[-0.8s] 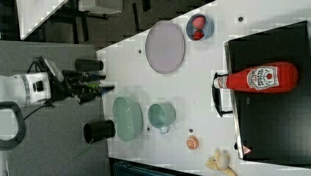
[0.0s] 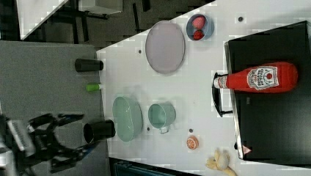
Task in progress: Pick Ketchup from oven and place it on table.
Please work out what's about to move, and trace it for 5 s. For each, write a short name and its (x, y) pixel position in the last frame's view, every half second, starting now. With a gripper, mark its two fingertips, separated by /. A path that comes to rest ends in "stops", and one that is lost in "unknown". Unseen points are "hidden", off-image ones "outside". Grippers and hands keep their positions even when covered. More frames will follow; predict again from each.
red ketchup bottle: (260, 78) (260, 78) (260, 78) (260, 78) (259, 80) (254, 87) (247, 91) (177, 67) (142, 78) (132, 88) (166, 96)
black two-finger gripper: (84, 116)/(97, 144) (144, 98)/(156, 130) (204, 80)/(215, 116) (239, 71)/(249, 105) (251, 71)/(259, 101) (248, 75)/(256, 104) (242, 77)/(249, 106) (175, 52)/(186, 82) (140, 68)/(152, 87) (129, 82)/(142, 93) (164, 91)/(175, 102)

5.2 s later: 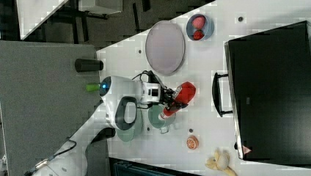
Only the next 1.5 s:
red ketchup bottle: (179, 99) (193, 102) (193, 104) (192, 106)
black two-finger gripper: (178, 94)/(188, 105) (160, 91)/(171, 107) (106, 83)/(121, 101) (53, 75)/(71, 95)

